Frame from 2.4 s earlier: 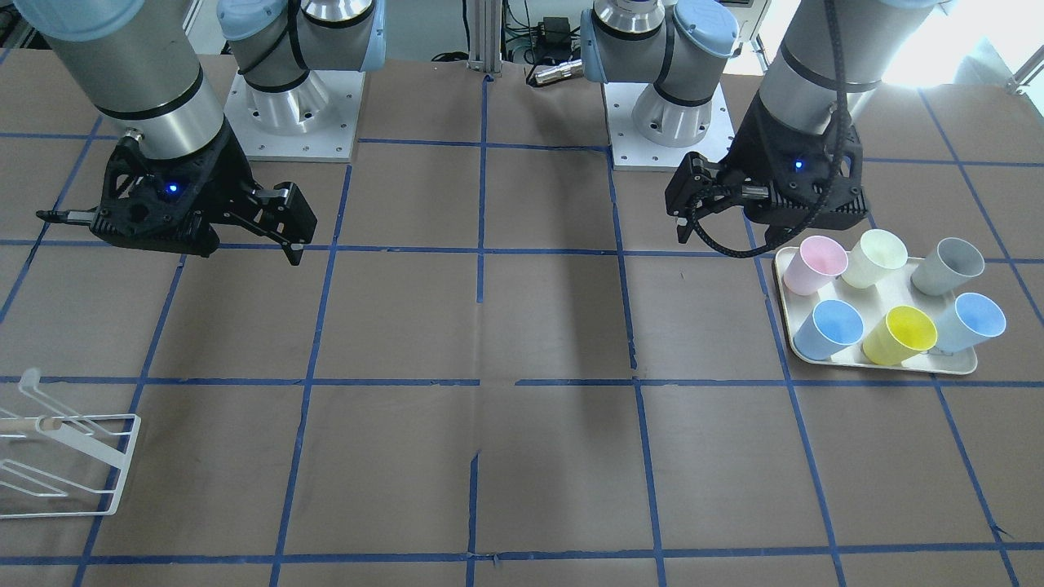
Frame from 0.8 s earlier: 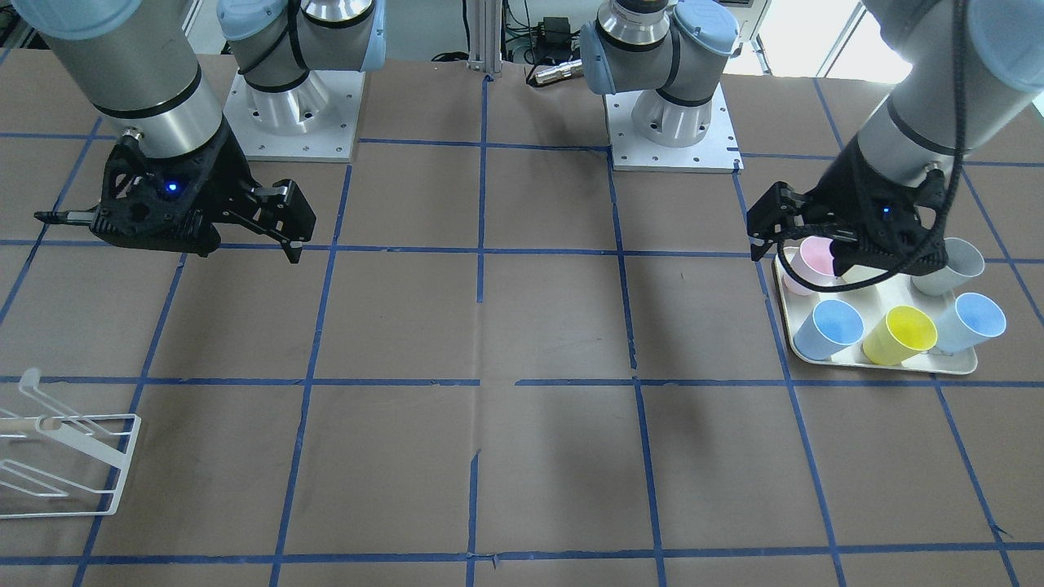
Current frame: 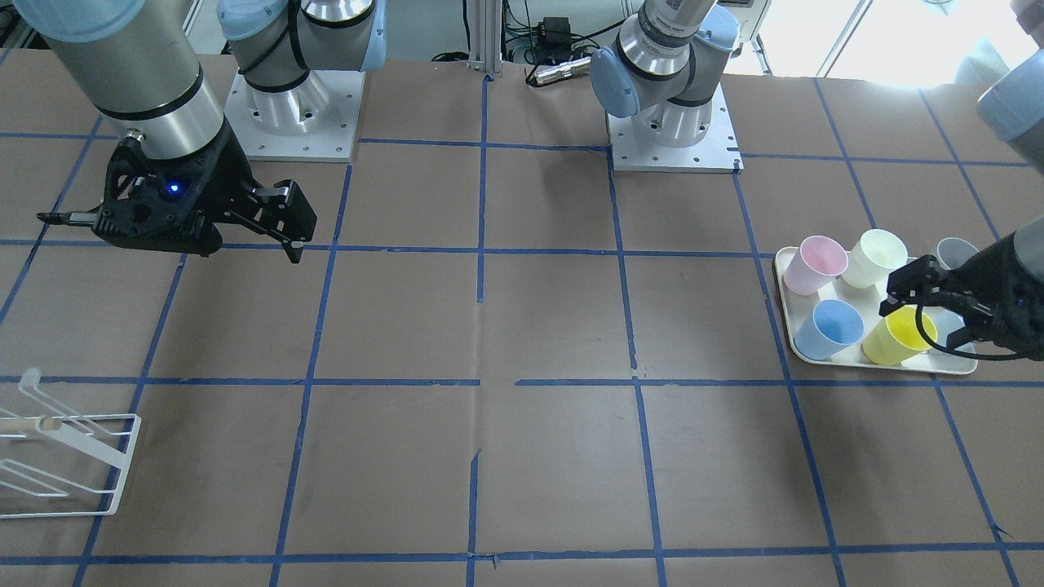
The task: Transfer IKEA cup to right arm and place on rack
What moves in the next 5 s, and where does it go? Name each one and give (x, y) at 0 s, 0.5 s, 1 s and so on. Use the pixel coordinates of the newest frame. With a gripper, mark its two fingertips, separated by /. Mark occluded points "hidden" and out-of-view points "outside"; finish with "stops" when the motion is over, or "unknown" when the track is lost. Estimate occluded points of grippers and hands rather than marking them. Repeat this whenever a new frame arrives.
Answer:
light blue cup: (829, 329) (829, 329) (829, 329) (829, 329) (837, 329) (846, 329) (815, 320) (729, 298) (582, 268) (434, 238) (395, 220)
robot's left gripper: (941, 339)/(879, 310) (936, 362)/(878, 330) (910, 358)/(856, 324) (891, 357)/(840, 324) (874, 354)/(834, 329) (860, 342)/(858, 341) (892, 334)/(890, 333) (762, 314)/(761, 313) (590, 306)/(589, 305) (462, 259)/(462, 258) (397, 223)/(396, 222)
robot's right gripper: (294, 257)/(213, 250) (294, 256)/(213, 249) (294, 256)/(213, 249) (294, 256)/(213, 250) (293, 256)/(212, 250) (293, 256)/(211, 250) (290, 255)/(209, 248) (285, 251)/(206, 244) (266, 249)/(200, 246) (276, 235)/(240, 238) (293, 238)/(286, 232)

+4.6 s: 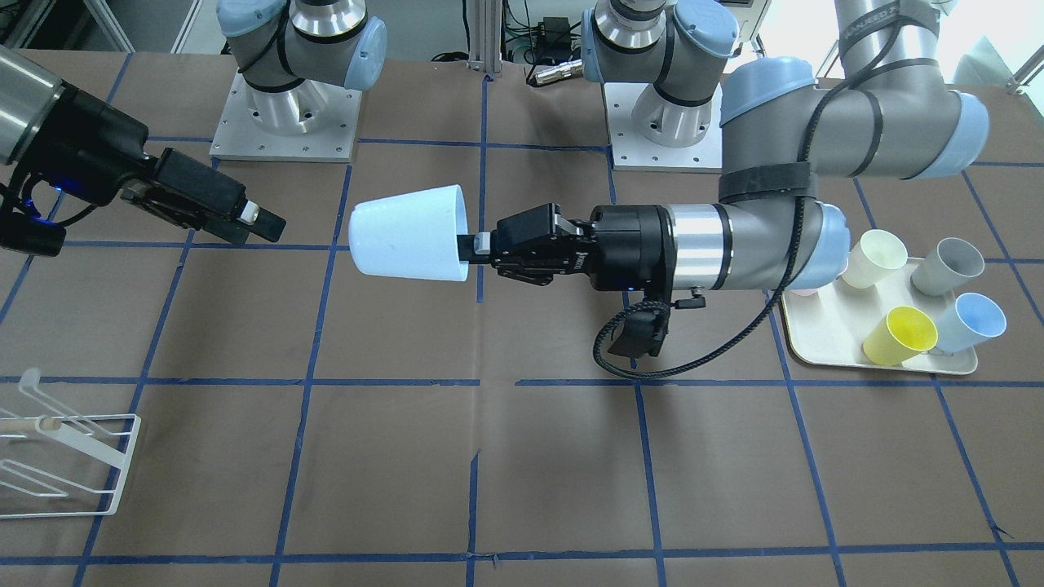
light blue cup: (409, 233) (392, 218) (374, 202) (367, 196) (371, 200) (374, 204) (369, 215) (359, 229) (327, 254) (282, 283) (186, 309)
robot's left gripper: (444, 251)/(444, 250) (395, 220)/(395, 219) (395, 212)/(395, 211) (397, 215)/(396, 214) (397, 217)/(397, 216) (397, 219)/(397, 218) (401, 225)/(399, 208) (494, 282)/(493, 257) (575, 323)/(552, 306) (656, 345)/(605, 335) (727, 315)/(649, 306)
robot's right gripper: (282, 234)/(250, 238) (291, 239)/(289, 229) (287, 244)/(299, 210) (330, 232)/(336, 198) (350, 229)/(350, 196) (359, 228)/(358, 203) (356, 229)/(354, 206) (344, 241)/(341, 220) (314, 283)/(300, 261) (276, 299)/(245, 278) (186, 327)/(136, 312)

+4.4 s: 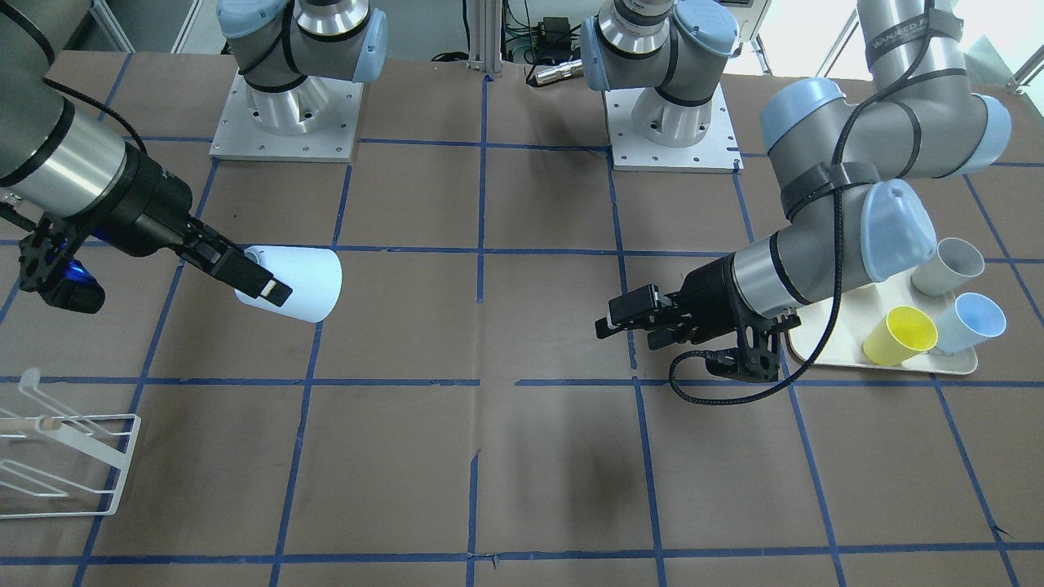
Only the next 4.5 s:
light blue cup: (292, 280) (197, 306) (102, 332) (28, 357) (30, 376) (42, 386) (52, 387) stops
robot's left gripper: (646, 344)/(598, 333) (722, 324)/(645, 314) (752, 260)/(669, 252) (768, 254)/(685, 248) (773, 245)/(690, 239) (770, 243)/(687, 236) stops
robot's right gripper: (282, 296)/(253, 275) (196, 324)/(149, 308) (78, 354)/(17, 346) (18, 357)/outside (20, 381)/outside (41, 394)/outside (54, 390)/outside (111, 346)/(21, 341) (258, 284)/(173, 287) (299, 238)/(215, 234)

